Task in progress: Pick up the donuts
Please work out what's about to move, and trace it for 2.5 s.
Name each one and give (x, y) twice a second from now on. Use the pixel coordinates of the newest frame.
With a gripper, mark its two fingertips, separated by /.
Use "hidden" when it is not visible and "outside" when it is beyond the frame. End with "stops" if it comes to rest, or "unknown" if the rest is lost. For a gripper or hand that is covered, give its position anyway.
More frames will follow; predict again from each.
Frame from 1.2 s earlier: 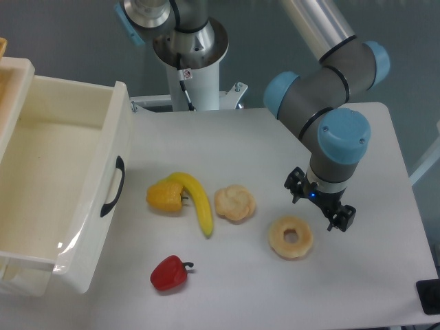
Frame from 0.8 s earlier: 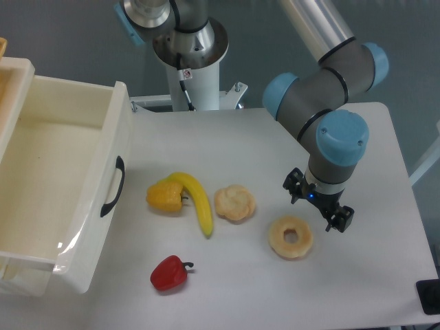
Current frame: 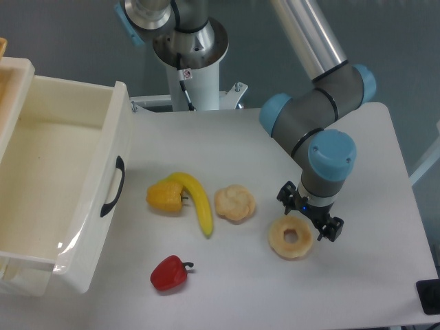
tan ring donut: (291, 237) (291, 237) (291, 238) (292, 238) (295, 241) (307, 241)
gripper: (320, 236)/(289, 212) (323, 247)/(293, 223) (323, 252)/(293, 228) (316, 252)/(296, 236) (311, 249)/(304, 244) (320, 247)/(320, 247)

